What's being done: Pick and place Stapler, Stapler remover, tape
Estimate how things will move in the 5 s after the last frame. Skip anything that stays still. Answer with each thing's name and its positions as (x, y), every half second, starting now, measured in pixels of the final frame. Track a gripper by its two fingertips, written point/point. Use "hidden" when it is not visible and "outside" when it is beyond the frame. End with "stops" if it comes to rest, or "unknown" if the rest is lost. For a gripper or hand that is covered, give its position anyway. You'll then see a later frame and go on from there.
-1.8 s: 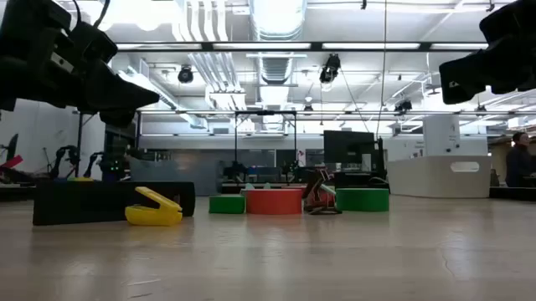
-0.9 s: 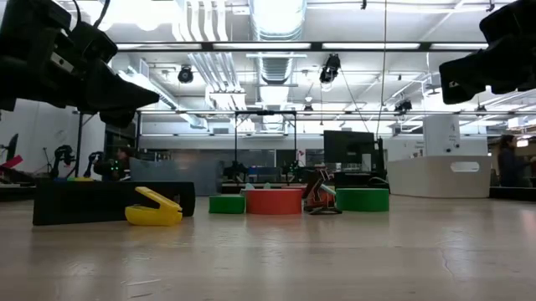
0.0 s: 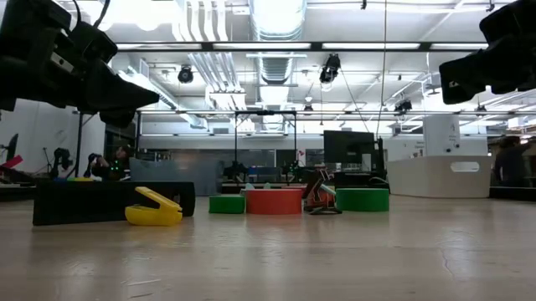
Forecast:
green tape roll: (363, 200) (363, 200) (363, 200) (363, 200) (363, 200) (363, 200) (363, 199) (371, 189) (450, 109) hidden hidden
robot's left gripper: (157, 98)/(156, 97) (157, 98)/(156, 97) (157, 98)/(156, 97) (157, 98)/(156, 97) (156, 102)/(155, 101) (156, 103)/(155, 102) (156, 103)/(155, 102) (156, 103)/(155, 102) (156, 104)/(155, 103) (155, 106)/(154, 105) (154, 109)/(153, 108)
robot's right gripper: (441, 69)/(441, 70) (438, 50)/(438, 50) (424, 24)/(423, 24) (380, 47)/(379, 48) (350, 118)/(353, 126) (353, 167)/(359, 171) (358, 192)/(363, 192) (367, 195)/(368, 195) (418, 139)/(417, 141) outside outside

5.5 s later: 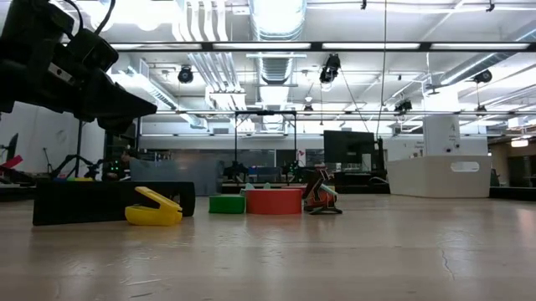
robot's right gripper: outside outside outside (525, 24)/(514, 38) (386, 84)/(388, 90) (332, 106)/(342, 114) (325, 134)/(336, 138) (322, 171)/(331, 171) (325, 185)/(334, 184) (321, 187)/(328, 187) (324, 192)/(327, 192)

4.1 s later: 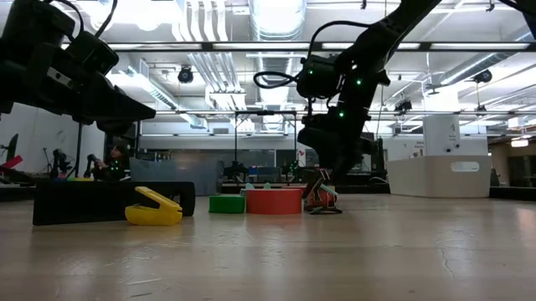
yellow tape roll: hidden hidden hidden (322, 176) (326, 148) (330, 120) (379, 102) (425, 94) hidden hidden hidden
robot's right gripper: (324, 185)/(332, 185) (322, 192)/(329, 191) (323, 191)/(326, 190) (320, 173)/(321, 173) (323, 144)/(325, 145) (325, 117)/(326, 118) (362, 106)/(363, 108) (500, 98)/(499, 101) outside outside outside

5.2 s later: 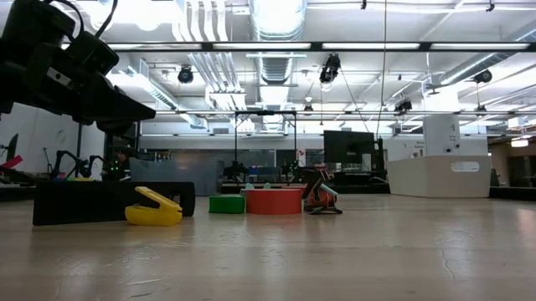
robot's right gripper: outside outside outside outside outside (419, 86)/(420, 95) (318, 113)/(328, 120) (305, 169)/(316, 170) (303, 183)/(313, 184) (305, 201)/(313, 201) (305, 182)/(306, 183)

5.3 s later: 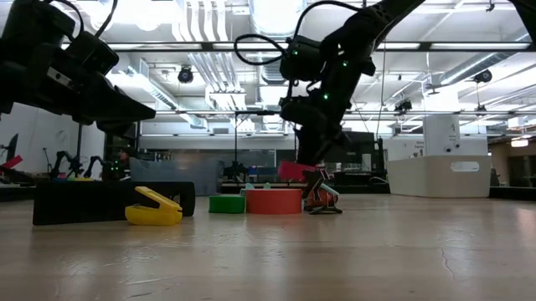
crimson tape roll: (297, 172) (303, 144) (354, 81) hidden hidden hidden hidden hidden hidden hidden hidden
robot's right gripper: (300, 173)/(302, 173) (303, 148)/(304, 148) (344, 92)/(344, 94) outside outside outside outside outside outside (411, 32)/(392, 46) (290, 79)/(285, 85)

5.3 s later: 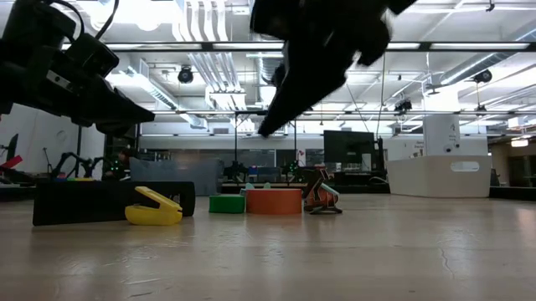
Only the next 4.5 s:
orange-red tape roll: (274, 201) (274, 201) (275, 201) (275, 165) (371, 95) (533, 10) hidden hidden hidden hidden
robot's right gripper: (266, 132)/(263, 135) (271, 189)/(269, 186) (275, 193)/(274, 192) (272, 174)/(271, 174) (343, 58)/(341, 61) outside outside outside outside outside

